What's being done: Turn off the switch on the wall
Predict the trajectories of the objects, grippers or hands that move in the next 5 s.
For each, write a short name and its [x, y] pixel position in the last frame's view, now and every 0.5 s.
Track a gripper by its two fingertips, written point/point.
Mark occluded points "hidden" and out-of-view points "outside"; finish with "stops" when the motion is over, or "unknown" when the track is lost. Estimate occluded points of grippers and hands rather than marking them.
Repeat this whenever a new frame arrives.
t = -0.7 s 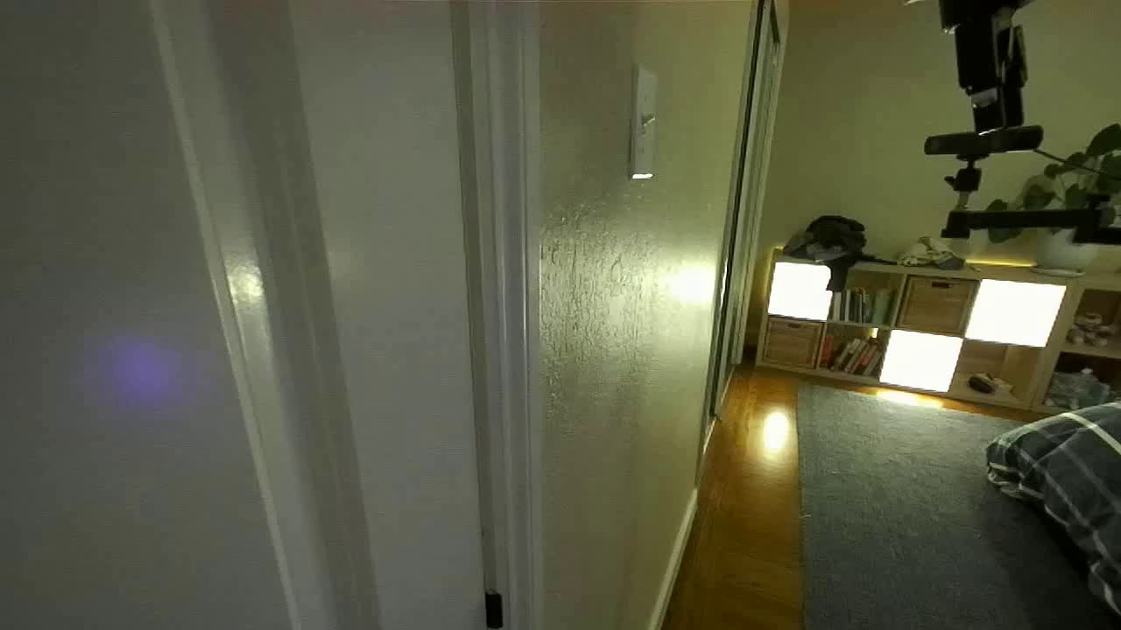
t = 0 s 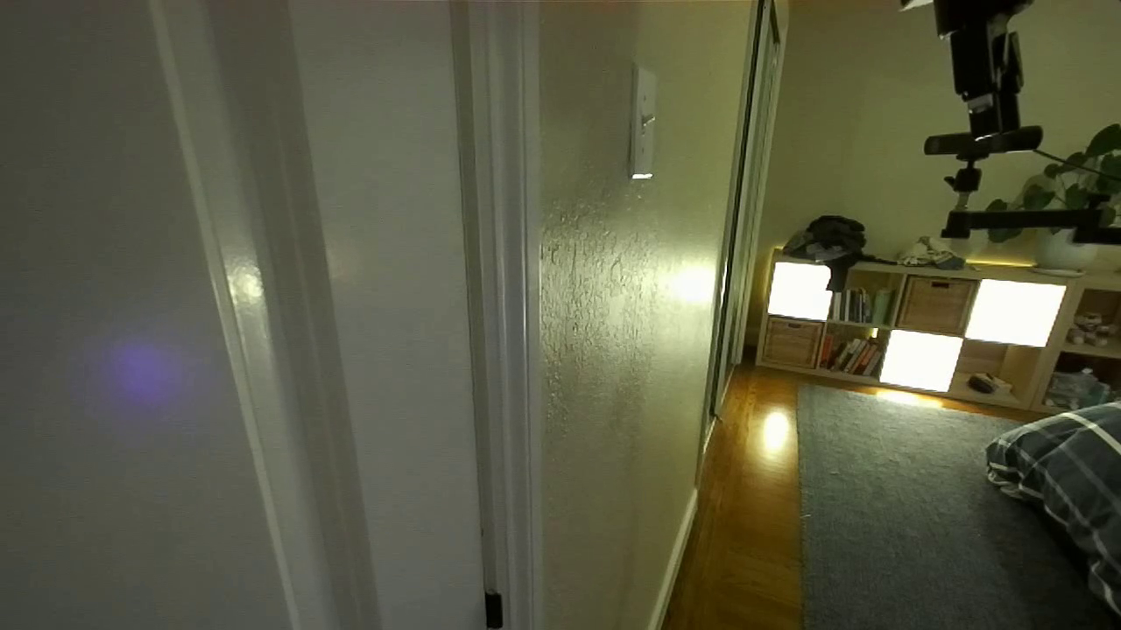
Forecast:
gripper: [1005, 137]/[986, 140] [926, 175]/[906, 176] [843, 171]/[826, 170] [840, 171]/[823, 170] [801, 171]/[785, 170] [752, 167]/[737, 165] [719, 135]/[712, 135] [684, 108]/[683, 108] [663, 103]/[662, 102] [654, 116]/[653, 116] [656, 133]/[655, 132]

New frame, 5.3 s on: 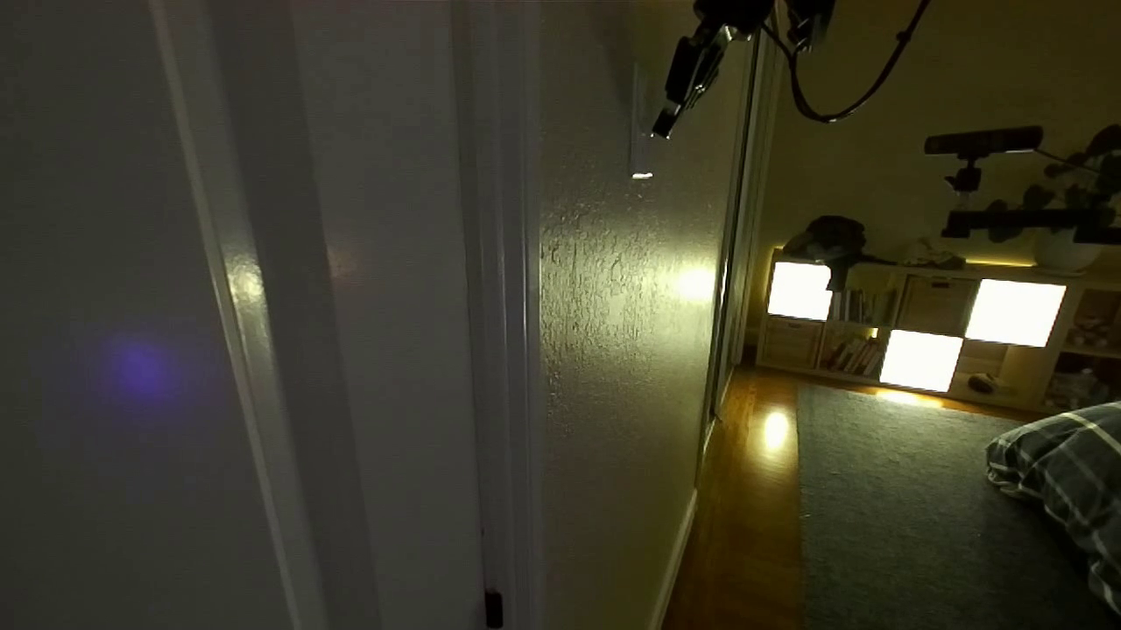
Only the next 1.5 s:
gripper: [661, 137]/[659, 136] [726, 142]/[726, 141] [773, 181]/[773, 181] [793, 229]/[792, 228]

